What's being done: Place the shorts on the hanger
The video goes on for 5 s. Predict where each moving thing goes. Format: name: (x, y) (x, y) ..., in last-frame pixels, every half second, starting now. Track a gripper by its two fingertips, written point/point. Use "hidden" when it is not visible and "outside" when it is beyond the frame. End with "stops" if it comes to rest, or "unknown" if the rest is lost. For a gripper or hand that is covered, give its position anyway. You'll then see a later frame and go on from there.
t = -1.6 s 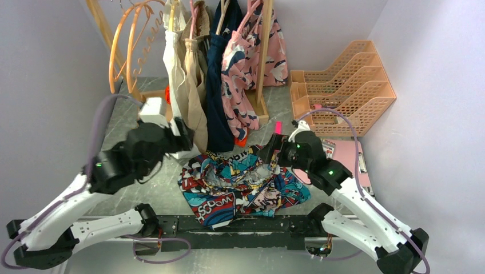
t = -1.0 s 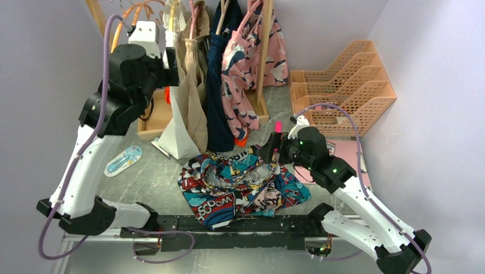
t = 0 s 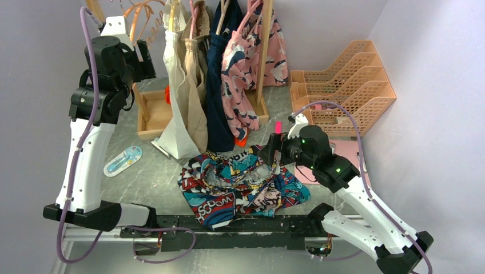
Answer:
robot's left gripper: (124, 64)/(149, 62) (129, 71)/(151, 69) (140, 68)/(156, 68) (138, 67)/(152, 66) (147, 67)/(149, 67) (147, 62)/(149, 62) (141, 56)/(143, 56) (136, 54)/(151, 53) (138, 48)/(154, 47) (130, 46)/(153, 45) (122, 39)/(148, 37)

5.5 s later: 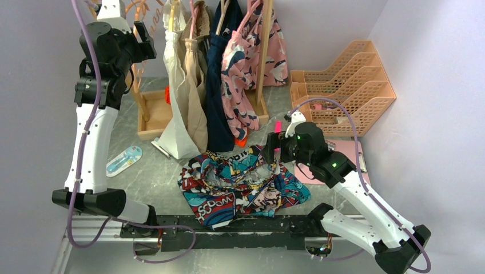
orange hanger with wavy bar: (143, 39) (144, 40) (145, 40) (145, 41) (142, 42) (139, 43) (135, 49) (142, 64) (148, 79) (192, 89) (242, 103)
plain orange hanger: (127, 42) (128, 43) (130, 43) (130, 43) (129, 43) (127, 44) (125, 45) (131, 46) (136, 47) stops
robot's left gripper: (129, 42)/(152, 40) (133, 45)/(149, 44) (145, 47)/(151, 46) (148, 45)/(150, 45) (144, 43)/(147, 43) (141, 39)/(143, 39) (132, 57)/(135, 57) (118, 91)/(121, 90) (130, 113)/(132, 115) (178, 116)/(178, 118) (208, 118)/(208, 120)
robot's right gripper: (261, 151)/(282, 146) (262, 151)/(282, 146) (261, 151)/(281, 146) (261, 151)/(282, 146) (262, 151)/(282, 146) (262, 151)/(282, 146) (262, 151)/(282, 146) (262, 152)/(282, 146) (264, 149)/(283, 141) (283, 156)/(296, 135) (275, 136)/(289, 123)

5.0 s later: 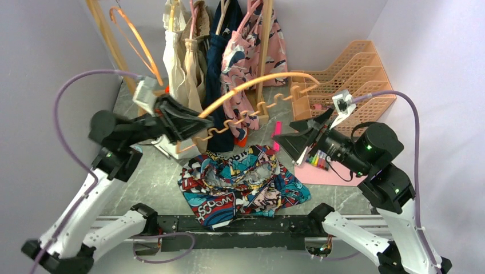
orange hanger with wavy bar: (243, 104) (271, 101) (284, 110) (279, 122) (267, 131) (257, 173) (255, 177) (255, 180) (264, 184) (271, 184) (271, 183)
robot's left gripper: (213, 119)/(213, 121) (256, 116)/(257, 118) (279, 123)/(281, 125) (273, 136)/(274, 137) (255, 147)/(257, 149) (244, 181)/(244, 183) (236, 185)/(236, 188) (240, 187)/(240, 190) (243, 186)/(243, 188) (247, 174)/(248, 193) (249, 171)/(250, 189)
robot's right gripper: (274, 134)/(289, 123) (294, 130)/(311, 121) (297, 116)/(313, 114) (285, 117)/(301, 117) (295, 138)/(313, 126) (288, 163)/(298, 136) (286, 185)/(291, 156) (280, 181)/(282, 155) (281, 176)/(281, 172) (279, 173)/(279, 171) (278, 171)/(279, 169)

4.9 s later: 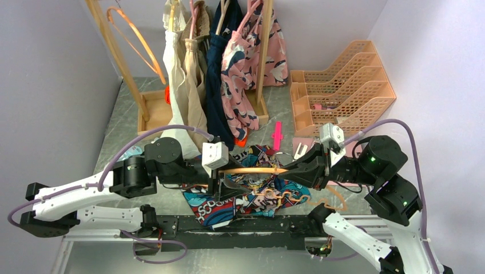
orange hanger with wavy bar: (271, 183) (270, 180) (272, 187) (273, 189) (275, 172) (277, 147) (285, 120) (293, 99) (293, 96) stops
robot's left gripper: (249, 172)/(250, 190) (224, 148)/(229, 173) (240, 161)/(242, 185) (246, 186)/(243, 205) (244, 190)/(244, 192) (257, 163)/(258, 164) (269, 132)/(270, 134) (287, 122)/(288, 123) (288, 117)/(290, 118) (289, 118)/(291, 119) (280, 120)/(292, 129)
robot's right gripper: (278, 171)/(279, 170) (279, 168)/(280, 166) (278, 177)/(278, 175) (277, 180)/(277, 178) (275, 179)/(274, 166) (287, 143)/(302, 126) (304, 128)/(323, 121) (288, 118)/(305, 116) (281, 101)/(294, 101) (278, 98)/(283, 98) (279, 101)/(279, 101)

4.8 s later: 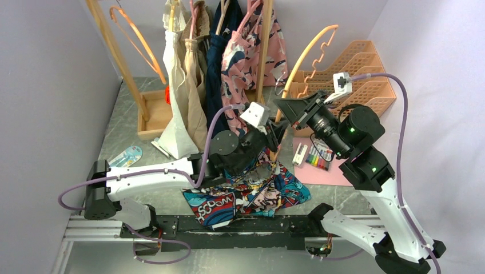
orange hanger with wavy bar: (298, 87) (286, 107) (275, 126) (265, 143) (264, 150) (264, 162) (263, 174) (261, 178) (257, 184) (253, 180) (257, 174)
robot's left gripper: (288, 119)/(290, 121) (248, 131)/(264, 151) (218, 118)/(230, 157) (254, 120)/(256, 158) (258, 129)/(256, 161) (260, 140)/(256, 162) (250, 168)/(249, 170) (251, 169)/(249, 176) (246, 182)/(245, 184) (241, 187)/(241, 189) (253, 177)/(253, 178)
robot's right gripper: (277, 98)/(278, 98) (285, 115)/(285, 115) (276, 163)/(276, 162) (269, 176)/(269, 176) (269, 182)/(269, 182) (269, 186)/(269, 186) (270, 188)/(270, 188) (267, 184)/(267, 184) (270, 181)/(267, 163) (276, 174)/(281, 148) (273, 183)/(276, 162)

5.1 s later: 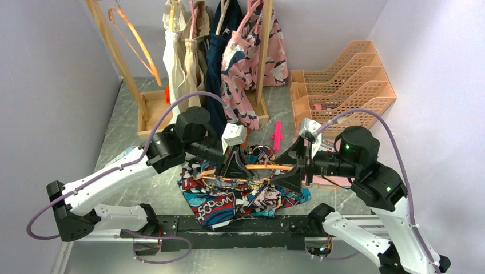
orange hanger with wavy bar: (258, 173) (265, 175) (270, 177) (271, 177) (271, 176) (271, 176) (280, 176) (288, 171) (290, 170) (287, 170) (282, 172)
robot's left gripper: (253, 177)/(253, 179) (254, 177)/(253, 179) (255, 177)/(254, 179) (256, 177)/(256, 178) (257, 176)/(256, 178) (257, 175)/(257, 177) (237, 155)/(240, 180) (203, 164)/(218, 173) (197, 178)/(212, 178) (205, 174)/(206, 174) (212, 152)/(212, 152)
robot's right gripper: (270, 179)/(273, 161) (263, 171)/(264, 164) (263, 172)/(263, 167) (261, 167)/(261, 164) (261, 170)/(261, 163) (262, 169)/(262, 165) (268, 164)/(269, 163) (280, 152)/(281, 151) stops

